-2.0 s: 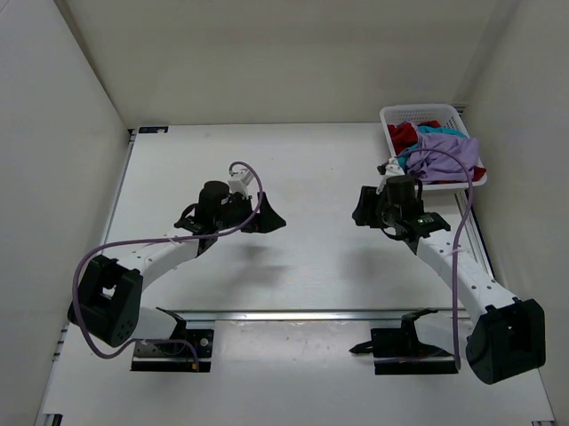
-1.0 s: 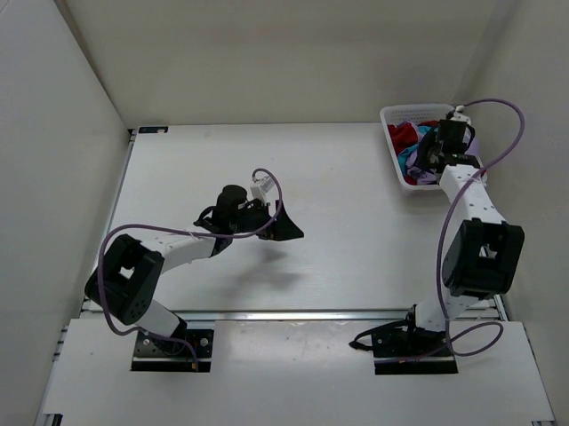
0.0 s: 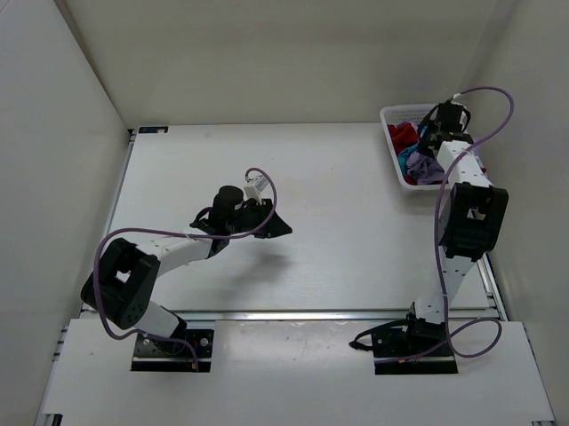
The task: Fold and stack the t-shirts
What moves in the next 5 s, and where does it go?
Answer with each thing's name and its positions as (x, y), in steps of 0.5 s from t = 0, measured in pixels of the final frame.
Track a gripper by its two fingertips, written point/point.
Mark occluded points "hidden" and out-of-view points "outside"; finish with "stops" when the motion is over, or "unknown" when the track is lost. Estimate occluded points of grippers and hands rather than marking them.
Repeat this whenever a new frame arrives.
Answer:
purple t-shirt: (440, 154) (422, 140) (385, 141) (307, 175) (290, 183) (295, 191) (306, 227) (307, 233) (306, 231) (302, 213) (278, 188)
robot's left gripper: (288, 229)/(292, 230) (285, 230)/(290, 230) (256, 213)/(261, 211) (219, 211)/(224, 207) (224, 224)/(233, 220) (257, 240)/(257, 240) (285, 243)/(299, 242) (258, 186)/(278, 182) (279, 198)/(279, 198) (257, 193)/(257, 193) (188, 155)/(188, 155)
robot's right gripper: (423, 150)/(425, 151) (466, 85)/(469, 87) (367, 18)/(370, 18) (322, 63)/(324, 62) (327, 102)/(329, 102) (303, 90)/(305, 89) (276, 106)/(288, 103) (332, 207)/(335, 207) (350, 274)/(367, 279) (347, 242)/(349, 243) (326, 164)/(329, 163)

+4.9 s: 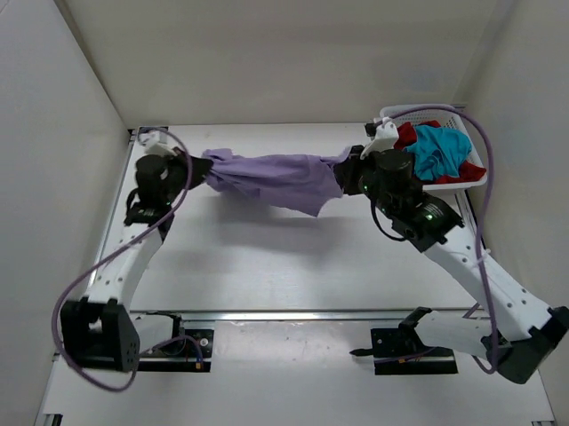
purple t-shirt: (278, 179) (278, 209) (279, 227) (283, 223) (283, 223) (283, 223) (286, 226) (288, 229) stops
robot's left gripper: (211, 161)/(211, 161) (186, 160)/(186, 160) (204, 215)/(211, 210) (225, 213)/(235, 210) (237, 208)/(244, 207) (236, 198)/(236, 198) (186, 211)/(186, 211) (185, 258)/(200, 246) (213, 247)/(228, 244) (194, 249)/(194, 249) (171, 244)/(187, 226)
robot's right gripper: (333, 167)/(336, 167) (343, 149)/(346, 148) (350, 183)/(353, 184) (343, 186)/(345, 187) (325, 248)/(333, 248) (322, 252)/(331, 253) (331, 241)/(332, 241) (360, 238)/(367, 241) (335, 243)/(343, 245) (326, 243)/(334, 244) (322, 250)/(330, 251)

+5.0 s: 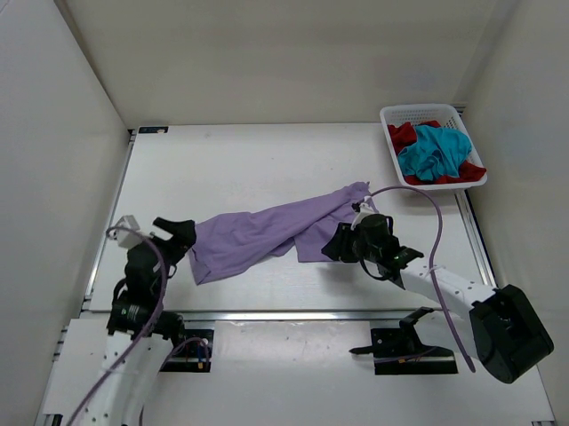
purple t-shirt: (284, 232) (284, 232) (290, 215) (290, 198) (290, 197) (290, 197) (290, 197) (290, 198) (290, 199) (290, 201) (291, 186)
robot's left gripper: (174, 239)/(191, 222) (219, 229)/(238, 224) (245, 204)/(245, 204) (195, 187)/(205, 182) (176, 230)/(184, 218) (190, 216)/(193, 211) (189, 212)/(189, 212) (197, 211)/(197, 211) (204, 224)/(204, 224) (207, 226)/(207, 226) (211, 194)/(211, 194)
robot's right gripper: (322, 250)/(330, 250) (332, 228)/(335, 229) (340, 215)/(347, 218) (341, 192)/(348, 195) (315, 213)/(321, 214) (321, 226)/(328, 226) (337, 236)/(346, 238) (353, 244)/(364, 249) (346, 234)/(357, 237) (349, 232)/(353, 233) (359, 217)/(361, 218)

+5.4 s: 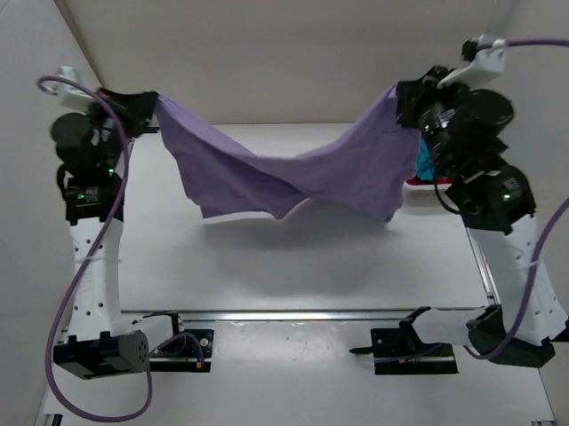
purple t-shirt: (292, 167) (290, 187) (294, 162) (302, 93) (281, 167) (274, 198) (274, 196) (273, 190) stops
robot's left gripper: (157, 93)/(157, 93) (153, 105)/(153, 105) (183, 126)/(183, 126) (124, 57)/(124, 57) (165, 197)/(165, 197) (175, 237)/(175, 237) (175, 239)/(175, 239) (169, 225)/(169, 225) (170, 215)/(170, 215) (162, 205)/(164, 201) (215, 219)/(217, 217)
robot's right gripper: (397, 84)/(400, 84) (394, 34)/(398, 34) (349, 84)/(351, 83) outside (377, 217)/(380, 217) (360, 264)/(362, 264) (376, 222)/(378, 222) (361, 184)/(363, 184) (357, 176)/(359, 176) (352, 166)/(359, 169) (366, 214)/(371, 216)

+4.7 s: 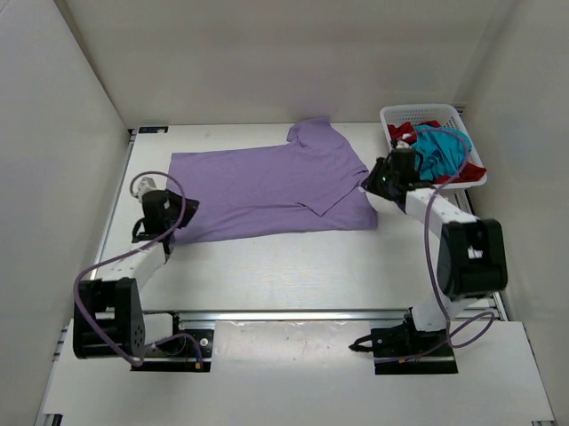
purple t-shirt: (273, 185) (274, 187) (275, 189) (278, 194) (280, 196) (280, 197) (280, 197) (280, 197) (280, 200) (280, 204) (280, 210)
robot's left gripper: (193, 205)/(196, 202) (217, 217)/(219, 215) (212, 230)/(213, 228) (208, 241)/(210, 239) (253, 224)/(255, 223) (280, 233)/(282, 232) (278, 233)/(280, 232) (275, 237)/(277, 236) (275, 235)/(277, 234) (272, 234)/(274, 233) (266, 266)/(268, 266)
robot's right gripper: (361, 184)/(363, 185) (368, 221)/(377, 226) (374, 228)/(376, 229) (386, 252)/(389, 254) (335, 224)/(337, 225) (324, 226)/(331, 228) (326, 227)/(332, 229) (322, 213)/(324, 214) (311, 191)/(317, 192) (312, 232)/(314, 232) (317, 261)/(319, 261)

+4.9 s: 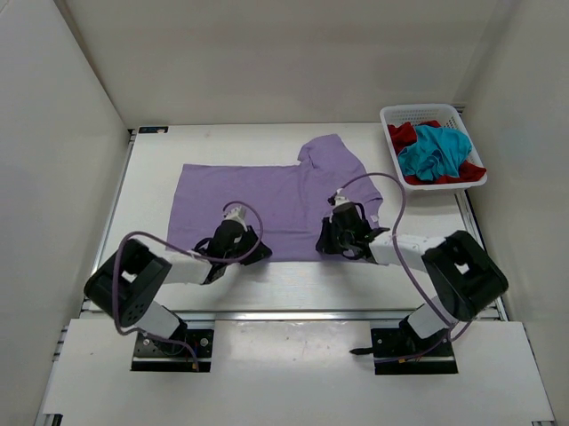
purple t-shirt: (280, 207) (281, 219) stops
robot's left gripper: (268, 252)/(270, 252) (246, 225)/(249, 224) (188, 176)/(190, 174) (179, 178)/(185, 174) (181, 176)/(186, 173) (184, 175)/(184, 175) stops
robot's right gripper: (316, 248)/(318, 247) (317, 234)/(319, 234) (313, 198)/(315, 198) (310, 195)/(311, 195) (315, 168)/(318, 169) (334, 140)/(343, 141) (337, 148)/(347, 150) (336, 141)/(338, 142) (339, 135)/(343, 135) (346, 142)/(360, 147) (338, 145)/(343, 149)

